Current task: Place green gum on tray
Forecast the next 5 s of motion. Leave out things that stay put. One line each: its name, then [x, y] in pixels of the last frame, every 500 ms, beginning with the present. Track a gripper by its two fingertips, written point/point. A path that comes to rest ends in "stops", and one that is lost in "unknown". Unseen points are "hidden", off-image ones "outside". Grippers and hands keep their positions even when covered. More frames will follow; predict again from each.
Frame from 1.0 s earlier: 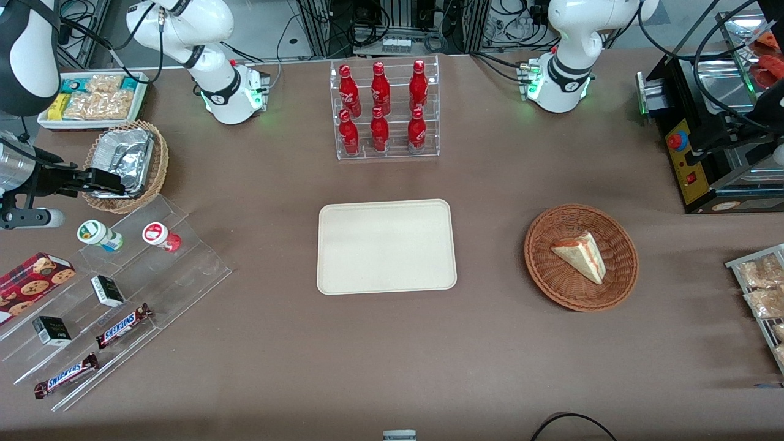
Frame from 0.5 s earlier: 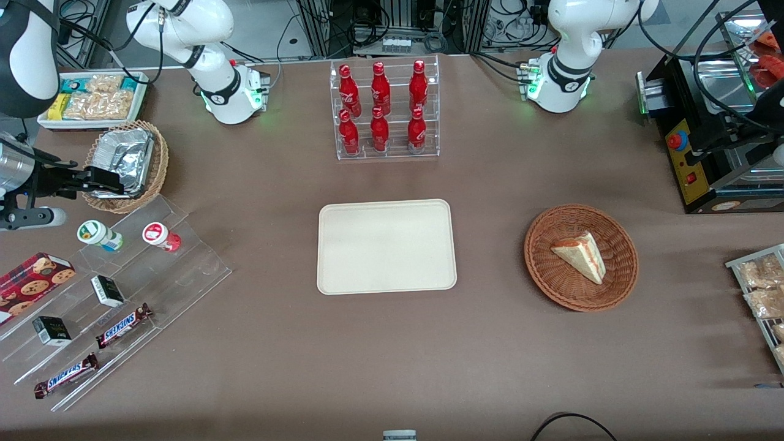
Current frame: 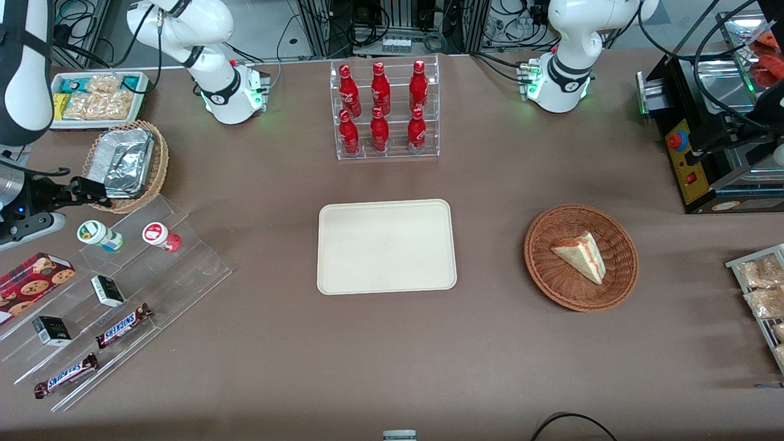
white gum bottle with green label: [99, 234] [99, 234] [99, 234] [99, 234] [100, 234] [100, 234] [117, 234] [186, 229] [268, 221] [331, 221] [368, 229]
gripper: [68, 219]/[109, 204] [56, 242]/[92, 217] [61, 248]/[93, 222] [70, 247]/[101, 221] [81, 244]/[108, 221] [87, 241]/[105, 225] [99, 239]/[119, 224] [169, 231]/[190, 218] [257, 216]/[279, 208] [329, 217]/[350, 213] [369, 222]/[389, 221]

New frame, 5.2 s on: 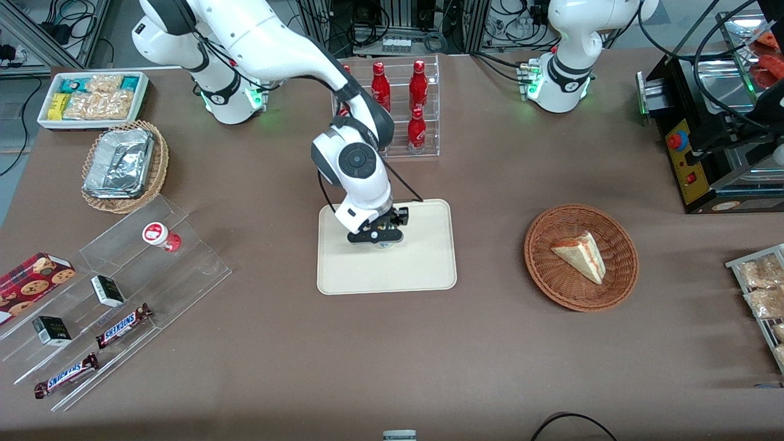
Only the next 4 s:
gripper: [376, 229]/[395, 228] [375, 236]/[394, 236] [367, 237]/[399, 236] [369, 237]/[401, 235] [348, 217]/[383, 212] [305, 214]/[342, 206] [237, 227]/[276, 219] [163, 231]/[202, 223] [99, 210]/[138, 207]

